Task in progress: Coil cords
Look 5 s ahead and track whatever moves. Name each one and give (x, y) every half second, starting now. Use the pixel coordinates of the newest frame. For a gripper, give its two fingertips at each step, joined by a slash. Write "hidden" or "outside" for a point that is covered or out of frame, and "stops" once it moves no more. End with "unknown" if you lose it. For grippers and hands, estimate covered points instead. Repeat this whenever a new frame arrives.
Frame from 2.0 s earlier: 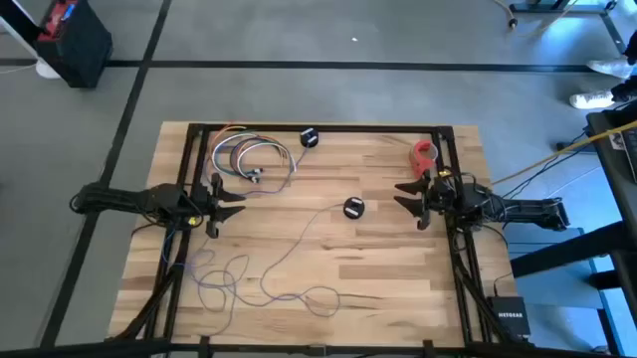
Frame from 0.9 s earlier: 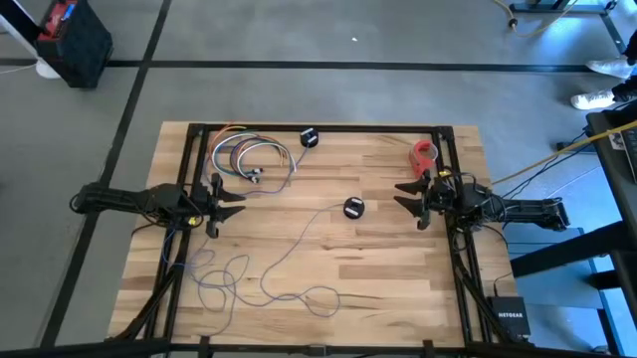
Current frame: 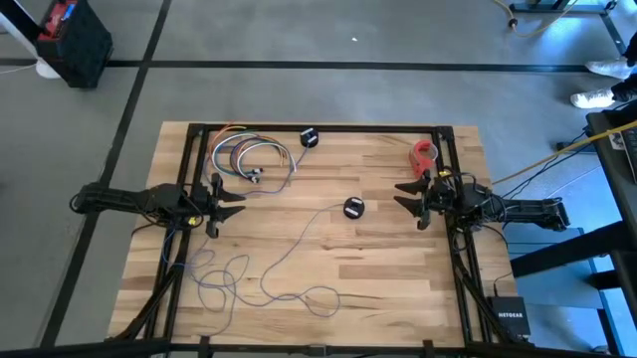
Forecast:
robot's left gripper: (246, 200)/(246, 208) (246, 200)/(246, 208) (246, 200)/(246, 208) (246, 200)/(246, 208) (246, 200)/(246, 208) (246, 199)/(246, 207) (241, 193)/(241, 201) (244, 181)/(245, 190) (278, 181)/(280, 189) (287, 185)/(288, 193) (286, 182)/(288, 190)
robot's right gripper: (393, 198)/(394, 187) (393, 197)/(394, 187) (393, 197)/(394, 187) (393, 197)/(394, 187) (393, 197)/(394, 187) (393, 197)/(394, 187) (394, 198)/(394, 187) (391, 203)/(390, 192) (372, 216)/(372, 203) (365, 216)/(363, 205) (359, 209)/(358, 202)

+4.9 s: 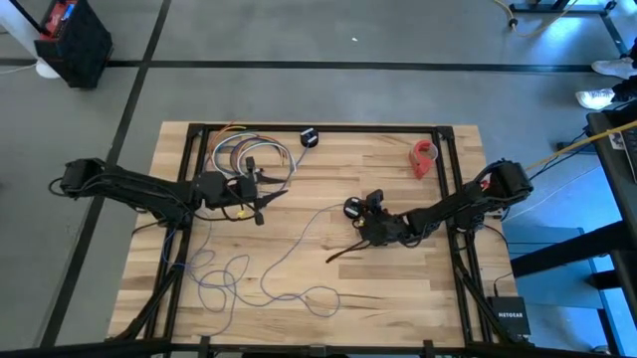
black wire spool: (353, 208) (345, 201) (337, 194) (331, 189) (328, 185) (327, 184) (327, 185) (326, 185) (324, 187) (321, 189) (318, 188)
robot's left gripper: (286, 182)/(288, 190) (286, 183)/(288, 191) (292, 195)/(292, 203) (312, 212)/(312, 220) (322, 207)/(322, 215) (324, 200)/(325, 207) (323, 200)/(324, 207) (321, 201)/(322, 207) (314, 198)/(314, 199) (295, 189)/(295, 190) (295, 197)/(295, 197)
robot's right gripper: (360, 210)/(359, 202) (355, 206)/(355, 205) (345, 202)/(346, 202) (338, 185)/(338, 184) (336, 184)/(336, 183) (336, 184)/(336, 184) (335, 184)/(336, 184) (335, 185)/(336, 185) (333, 187)/(333, 187) (329, 195)/(329, 195) (327, 184)/(327, 184)

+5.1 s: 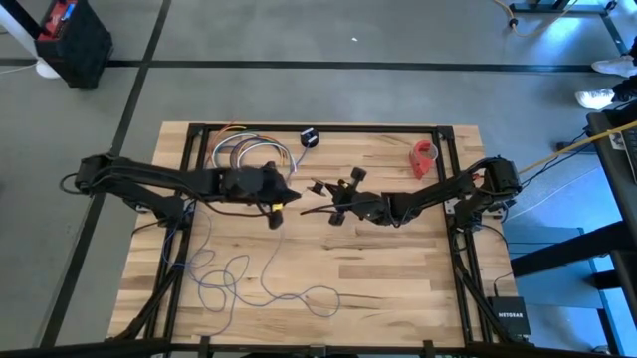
black wire spool: (317, 187) (313, 183) (309, 179) (317, 172) (325, 169) (326, 175) (318, 176) (311, 176) (307, 175) (314, 170) (321, 176)
robot's left gripper: (301, 196)/(301, 197) (322, 205)/(322, 206) (320, 206)/(320, 206) (318, 204)/(318, 204) (317, 205)/(317, 205) (303, 188)/(303, 188) (304, 188)/(304, 188) (319, 201)/(319, 201) (322, 202)/(322, 202) (320, 204)/(320, 204) (307, 199)/(308, 199)
robot's right gripper: (326, 185)/(326, 184) (320, 185)/(320, 184) (316, 174)/(316, 174) (327, 169)/(327, 168) (336, 161)/(336, 161) (336, 185)/(336, 184) (329, 184)/(329, 184) (319, 175)/(319, 175) (314, 173)/(315, 172) (326, 160)/(326, 160) (329, 175)/(329, 175)

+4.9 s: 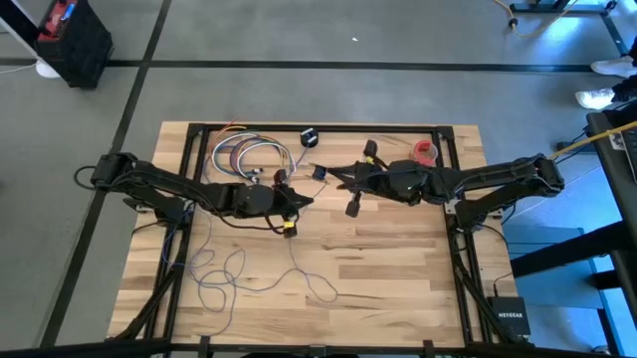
black wire spool: (320, 173) (325, 189) (311, 183) (302, 175) (311, 168) (320, 171) (330, 182) (329, 189) (316, 183) (306, 176) (314, 169)
thin blue wire: (247, 263) (246, 258) (245, 255) (246, 255) (247, 253) (247, 249) (246, 245) (243, 241) stops
robot's left gripper: (313, 202)/(313, 202) (292, 186)/(292, 186) (305, 190)/(305, 190) (316, 197)/(317, 198) (316, 198)/(317, 199) (314, 201)/(314, 201) (309, 190)/(309, 190) (290, 183)/(290, 183) (305, 196)/(305, 197) (320, 202)/(320, 202) (321, 201)/(321, 202)
robot's right gripper: (328, 170)/(328, 169) (334, 186)/(334, 186) (318, 179)/(319, 178) (311, 170)/(311, 170) (320, 162)/(321, 162) (334, 156)/(335, 155) (337, 180)/(338, 180) (340, 189)/(340, 188) (323, 176)/(323, 175) (312, 173)/(312, 173) (322, 167)/(323, 166)

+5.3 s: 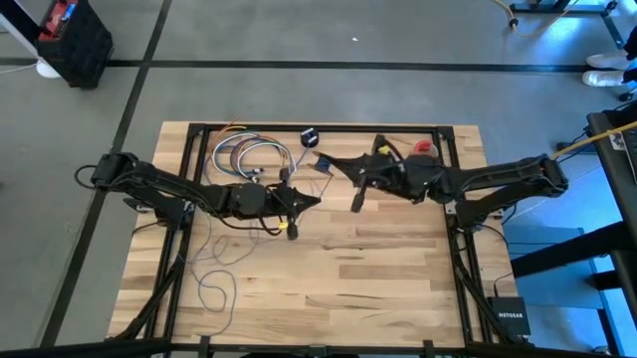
black wire spool: (322, 164) (326, 169) (326, 179) (320, 178) (311, 172) (307, 165) (316, 155) (327, 146) stops
robot's left gripper: (320, 204)/(320, 204) (310, 200)/(310, 200) (284, 183)/(284, 184) (279, 176)/(279, 176) (296, 178)/(296, 179) (313, 190)/(313, 190) (314, 191)/(314, 192) (314, 194)/(314, 195) (314, 200)/(315, 206) (324, 203)/(325, 215) (327, 203)/(328, 208)
robot's right gripper: (332, 159)/(332, 158) (334, 168)/(334, 167) (337, 176)/(337, 176) (327, 175)/(327, 174) (318, 169)/(319, 169) (314, 161)/(314, 161) (326, 152)/(326, 151) (337, 143)/(337, 143) (336, 147)/(336, 147) stops

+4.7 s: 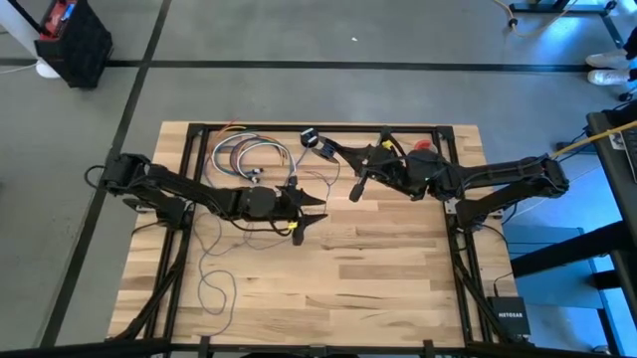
black wire spool: (326, 149) (326, 150) (341, 137) (345, 135) (341, 141) (336, 147) (325, 157) (313, 167) (312, 170) stops
robot's left gripper: (326, 203)/(327, 215) (327, 206)/(327, 206) (303, 220)/(303, 220) (280, 223)/(280, 225) (277, 217)/(278, 229) (319, 209)/(319, 224) (326, 203)/(327, 217) (323, 207)/(323, 218) (322, 208)/(322, 208) stops
robot's right gripper: (335, 149)/(335, 148) (335, 149)/(335, 148) (346, 138)/(346, 137) (354, 133)/(355, 132) (353, 135)/(353, 134) (348, 141)/(348, 140) (318, 161)/(318, 160) (321, 165)/(321, 164) (321, 170)/(321, 169) stops

